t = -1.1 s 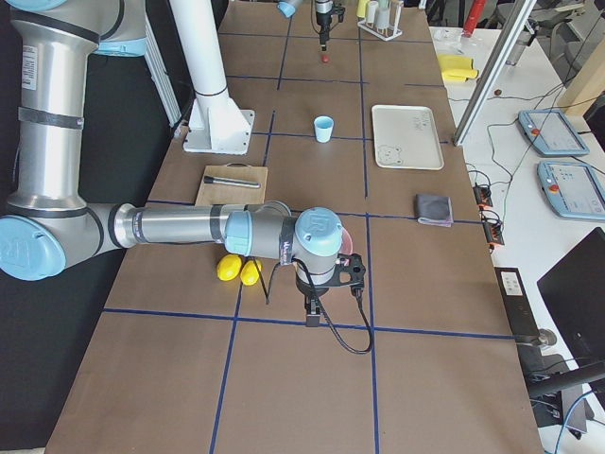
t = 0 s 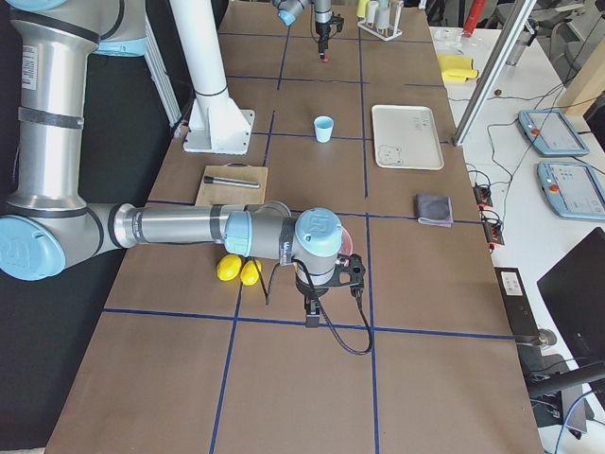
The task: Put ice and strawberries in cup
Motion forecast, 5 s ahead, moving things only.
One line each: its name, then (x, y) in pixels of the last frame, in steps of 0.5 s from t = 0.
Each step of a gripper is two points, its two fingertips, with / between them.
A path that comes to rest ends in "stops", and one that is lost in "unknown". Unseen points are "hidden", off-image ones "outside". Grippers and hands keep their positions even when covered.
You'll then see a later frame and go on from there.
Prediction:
small red strawberry: (325, 59) (325, 59) (325, 59) (325, 56) (325, 52) (326, 49) (328, 49) (330, 48) (331, 71) (332, 97) (332, 115)
robot's left gripper: (326, 50)/(322, 59) (328, 52)/(324, 61) (327, 55)/(325, 62) (326, 57)/(325, 60) (326, 56)/(325, 58) (326, 47)/(325, 49) (328, 33)/(327, 36) (334, 40)/(332, 43) (326, 69)/(325, 74) (329, 95)/(328, 100) (332, 114)/(332, 118)

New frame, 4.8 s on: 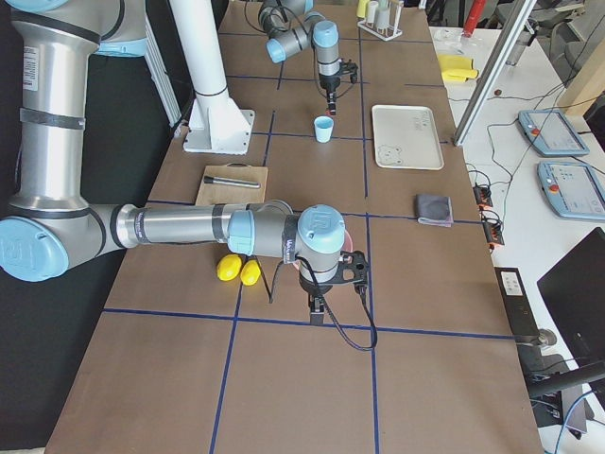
robot's left gripper: (332, 109)/(332, 114) (331, 115)/(331, 120) (330, 114)/(330, 120) (330, 107)/(330, 121) (329, 95)/(325, 108) (344, 63)/(337, 74) (356, 31)/(349, 40) (354, 11)/(348, 18) outside/(341, 4) outside outside
robot's right gripper: (314, 284)/(315, 317) (314, 284)/(316, 318) (314, 284)/(316, 318) (314, 284)/(316, 318) (314, 284)/(315, 318) (314, 285)/(315, 319) (317, 295)/(320, 330) stops

